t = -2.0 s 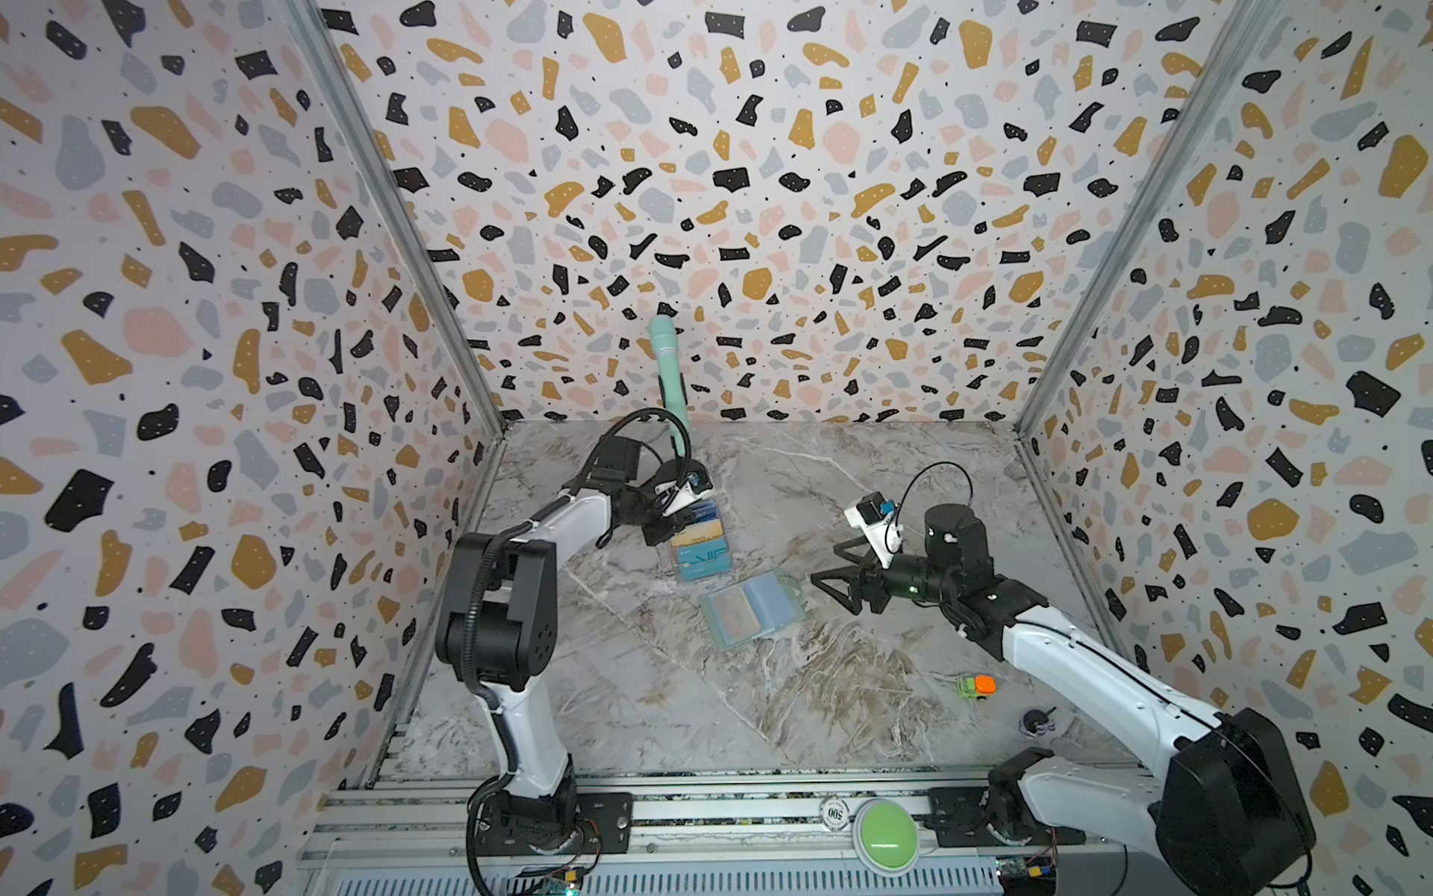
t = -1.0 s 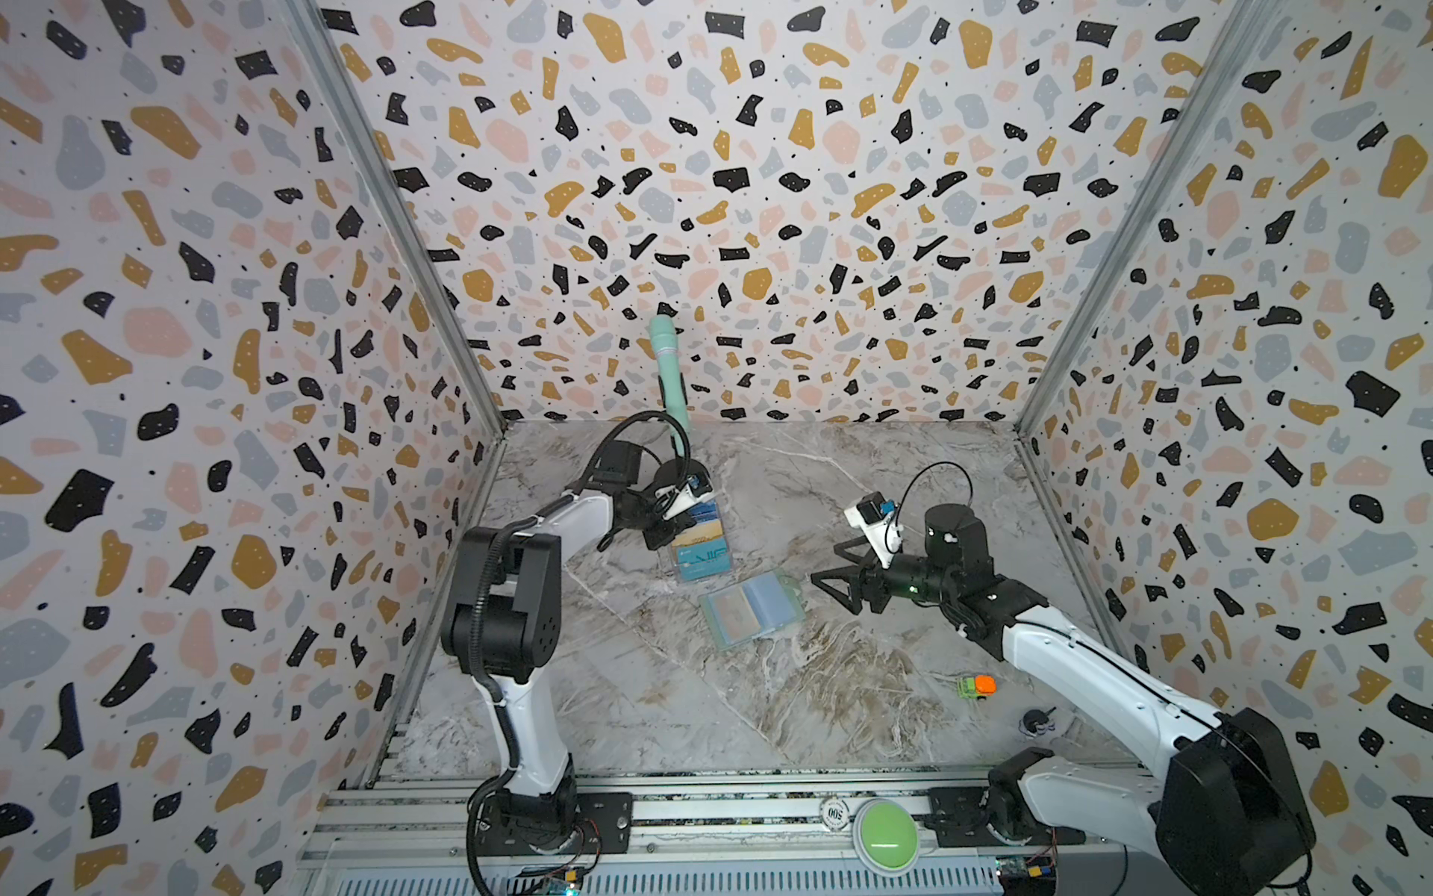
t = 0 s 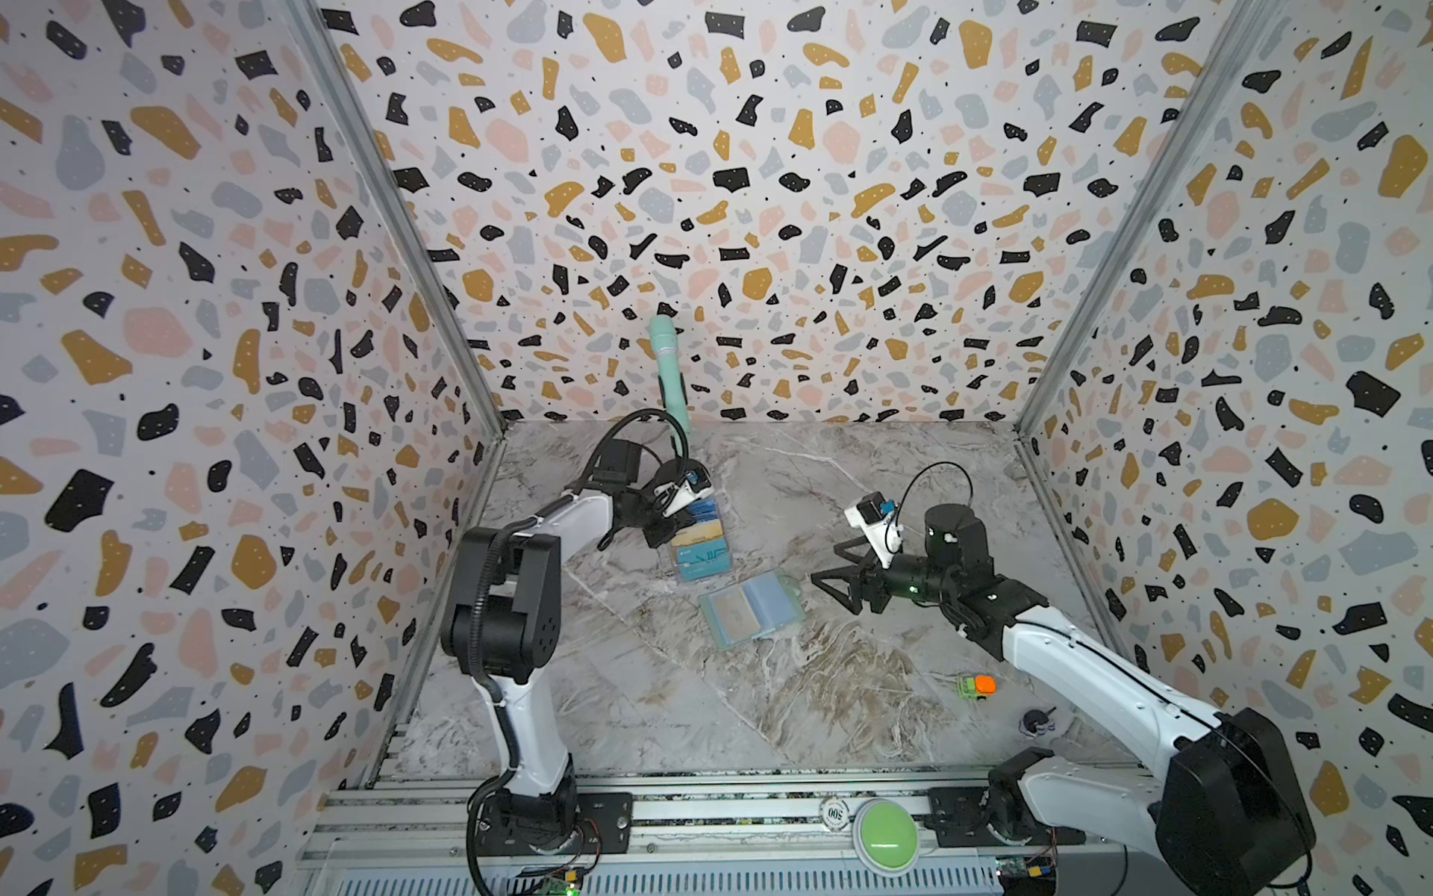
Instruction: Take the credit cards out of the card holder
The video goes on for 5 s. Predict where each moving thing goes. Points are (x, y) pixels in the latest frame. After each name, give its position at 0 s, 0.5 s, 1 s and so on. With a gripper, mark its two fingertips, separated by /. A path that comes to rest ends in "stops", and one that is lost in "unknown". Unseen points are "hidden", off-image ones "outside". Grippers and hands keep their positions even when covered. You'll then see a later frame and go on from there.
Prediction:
robot's left gripper: (691, 515)/(694, 522) (689, 504)/(692, 511) (686, 497)/(691, 506) (679, 490)/(688, 507) (678, 505)/(695, 528) (668, 520)/(698, 542) (663, 532)/(696, 548) (683, 581)/(700, 586) (699, 600)/(702, 601) (707, 609)/(708, 609) (708, 612)/(709, 612)
robot's right gripper: (813, 577)/(835, 551) (813, 577)/(834, 552) (813, 578)/(834, 553) (810, 579)/(832, 555) (812, 570)/(838, 549) (807, 570)/(834, 549) (792, 577)/(821, 554) (761, 608)/(789, 583) (739, 616)/(766, 592) (730, 620)/(757, 596) (724, 627)/(750, 603)

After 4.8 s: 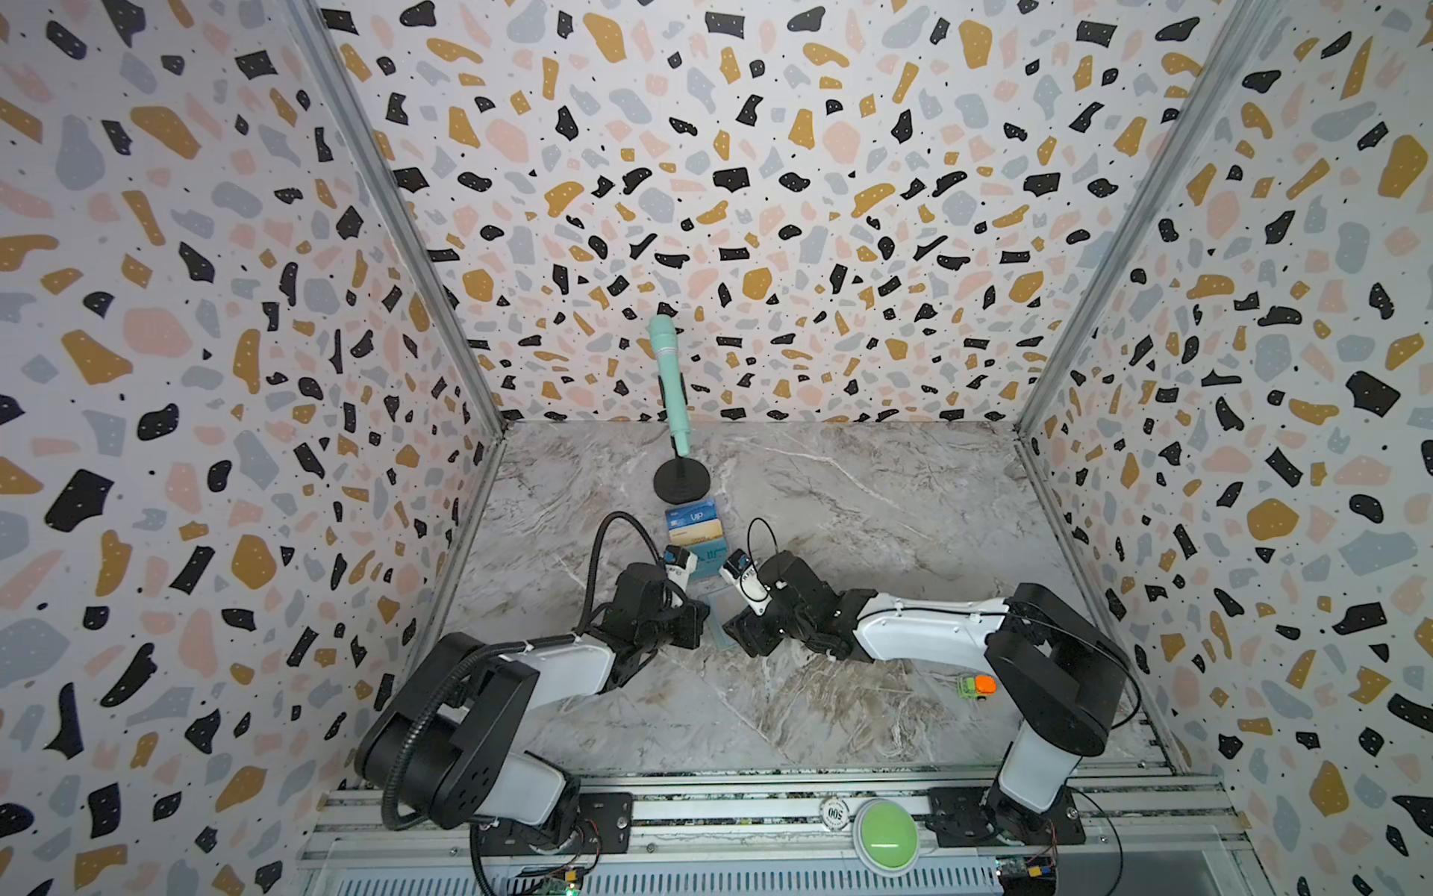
robot's right gripper: (724, 625)/(750, 601) (723, 627)/(748, 604) (722, 627)/(745, 607) (724, 621)/(743, 605) (730, 615)/(741, 606) (740, 607)/(747, 602) (758, 599)/(765, 594) (771, 596)/(779, 591) (780, 593)/(789, 589) (790, 587)/(800, 582) (776, 592)/(788, 586)

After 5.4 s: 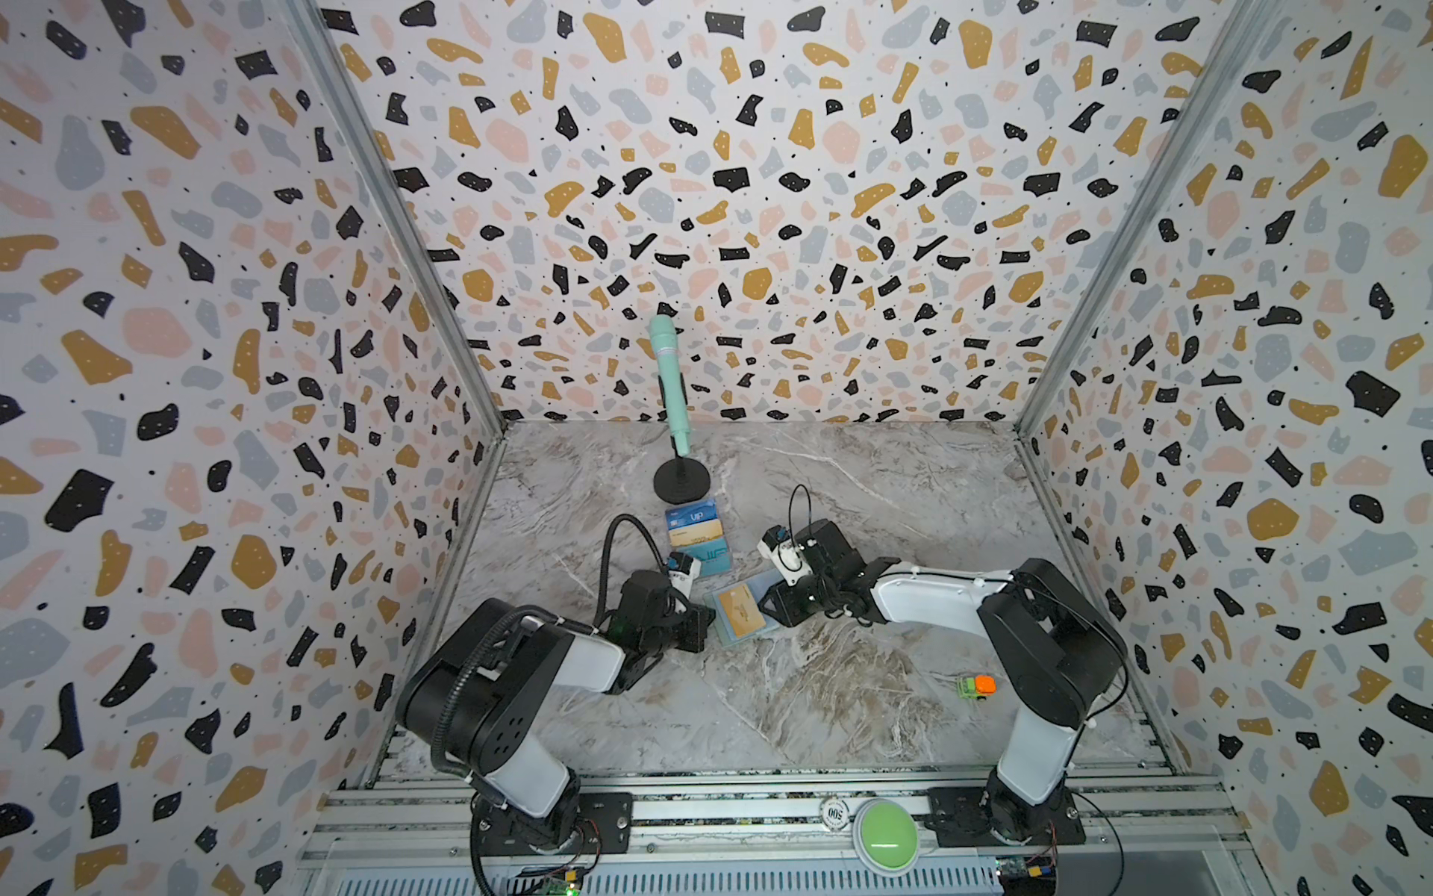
robot's right gripper: (759, 604)/(771, 598) (755, 608)/(765, 605) (753, 611)/(761, 609) (753, 622)/(760, 621) (754, 619)/(763, 620) (756, 616)/(766, 618) (753, 615)/(762, 617) (752, 614)/(760, 616) (749, 614)/(756, 618) (743, 612)/(749, 615) (736, 615)/(742, 618)

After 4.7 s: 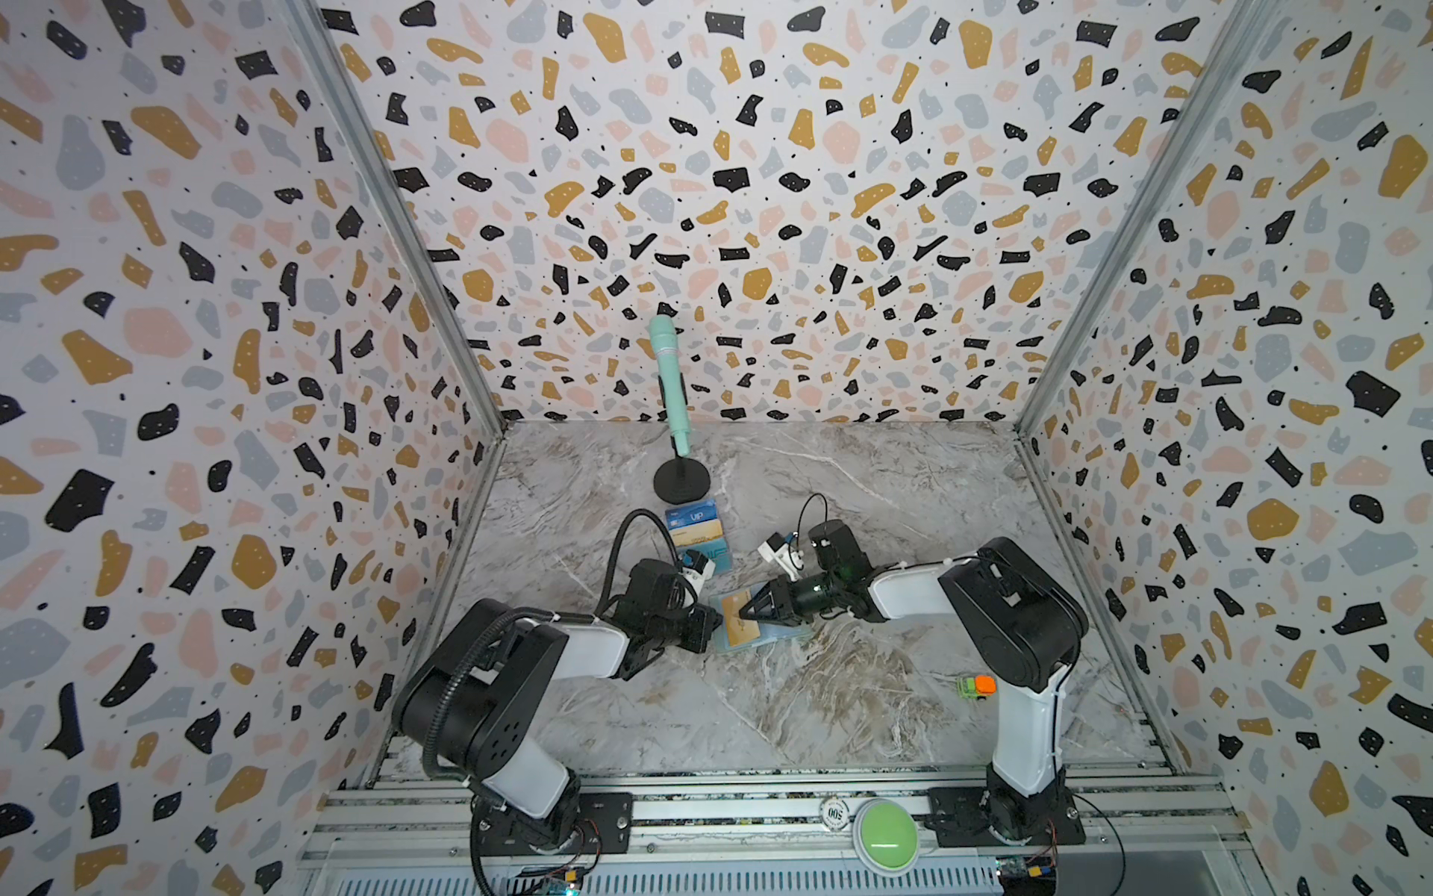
yellow credit card: (741, 618) (741, 618) (747, 616) (757, 611) (760, 608) (764, 606) (771, 600) (776, 593) (772, 611) (763, 625) (757, 633)
robot's left gripper: (720, 621)/(721, 621) (720, 621)/(721, 621) (720, 621)/(721, 621) (720, 621)/(720, 621) (720, 621)/(720, 621) (718, 625)/(718, 625) (712, 612)/(725, 618) (717, 590)/(739, 604) (739, 577)/(757, 596) (746, 596)/(758, 615) (752, 605)/(756, 613)
robot's right gripper: (741, 612)/(747, 615) (736, 617)/(742, 619) (743, 612)/(748, 615) (755, 607)/(760, 611) (761, 606)/(764, 609) (768, 605)/(769, 605) (775, 601)/(775, 601) (781, 591)/(781, 591) (769, 614)/(769, 614) (761, 631)/(761, 631) (758, 632)/(758, 631)

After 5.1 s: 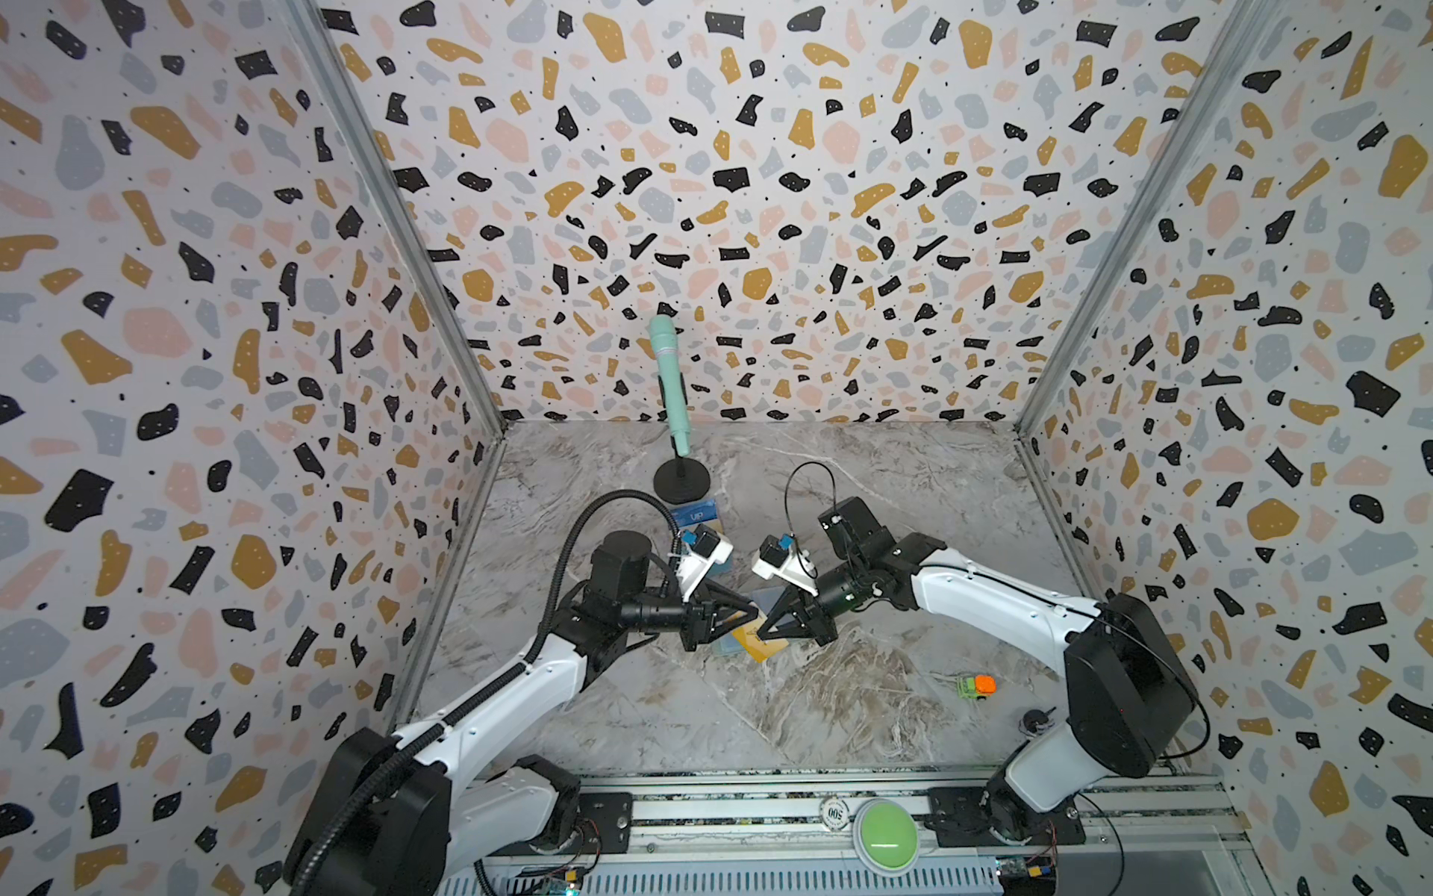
yellow credit card: (757, 634) (759, 634) (760, 624) (754, 605) (752, 578) (749, 567) (747, 562) (746, 560) (744, 560) (745, 562) (753, 576)
robot's left gripper: (752, 607)/(756, 614) (755, 607)/(757, 612) (757, 606)/(757, 606) (745, 585)/(745, 585) (736, 563)/(736, 563) (727, 552)/(727, 552) (725, 547)/(725, 547) (723, 544)/(723, 545) (722, 544)/(722, 544) (720, 546)/(726, 551) (723, 541)/(743, 564)
robot's right gripper: (758, 633)/(758, 632) (762, 630)/(762, 630) (763, 621)/(763, 617) (782, 613)/(785, 597) (779, 589)/(781, 574) (773, 580)/(772, 570) (763, 586)/(762, 580) (759, 582)/(758, 579) (758, 578)/(757, 576) (758, 578)/(758, 578) (770, 587)/(770, 587)

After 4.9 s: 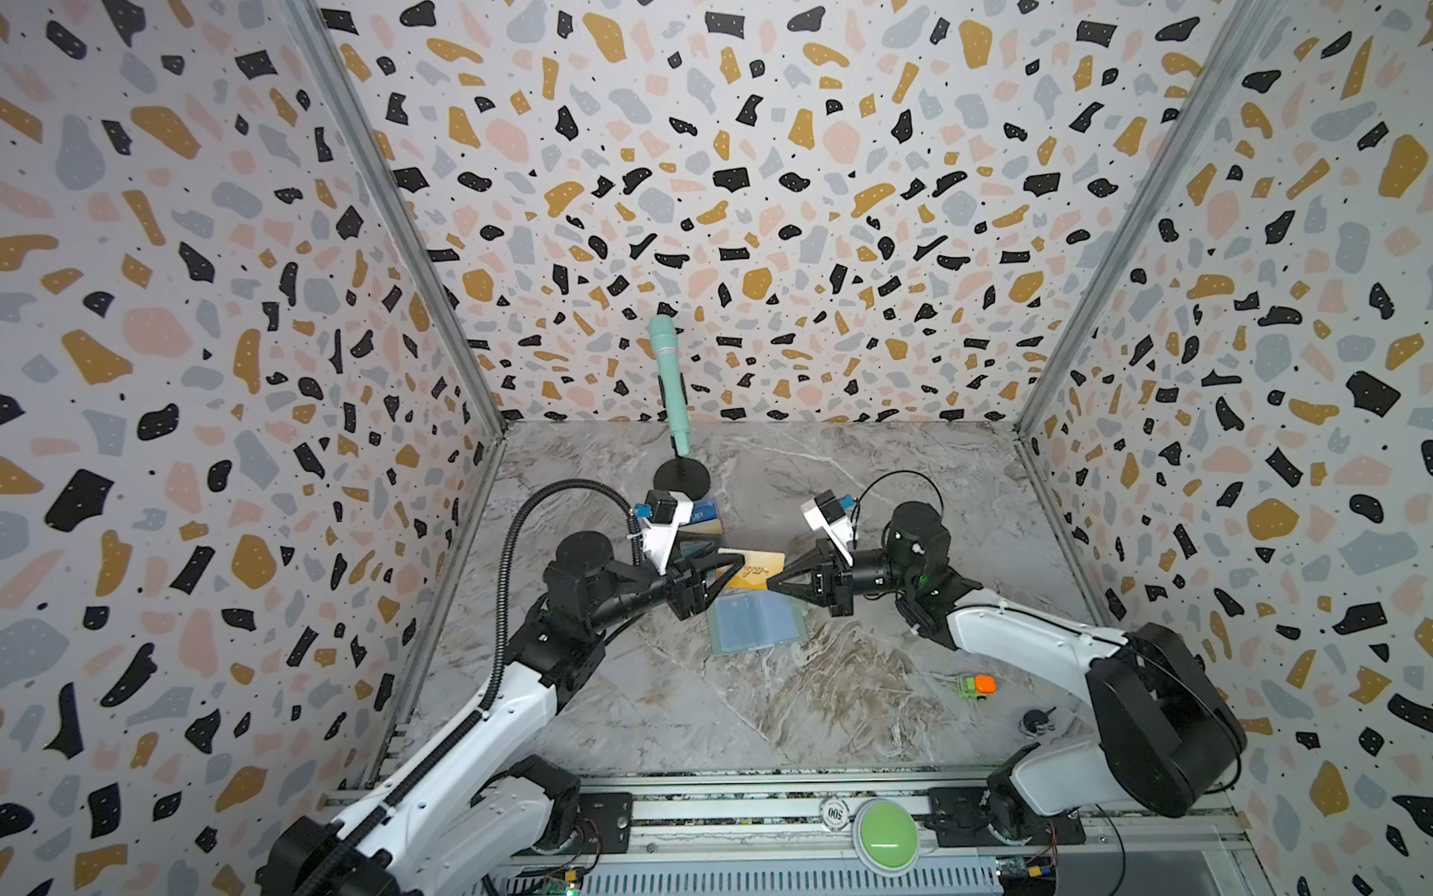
yellow credit card: (752, 571) (757, 596) (746, 620) (739, 622) (733, 624) (727, 625) (725, 616) (710, 576) (697, 547) (693, 537) (694, 535)
robot's left gripper: (721, 538)/(741, 559) (728, 561)/(741, 592) (728, 586)/(735, 615) (731, 603)/(735, 626) (732, 612)/(734, 624) (731, 614)/(733, 621) (732, 611)/(732, 612) (714, 567)/(715, 567) (699, 539)/(700, 540) (698, 532)/(698, 533) (696, 523)/(697, 523)
robot's right gripper: (768, 586)/(768, 586) (776, 607)/(776, 607) (768, 627)/(768, 627) (753, 629)/(753, 629) (749, 623)/(749, 623) (749, 624)/(749, 623) (751, 624)/(750, 608) (775, 597)/(786, 565) (797, 571)/(818, 542) (803, 569)/(825, 541) (807, 564)/(830, 537)

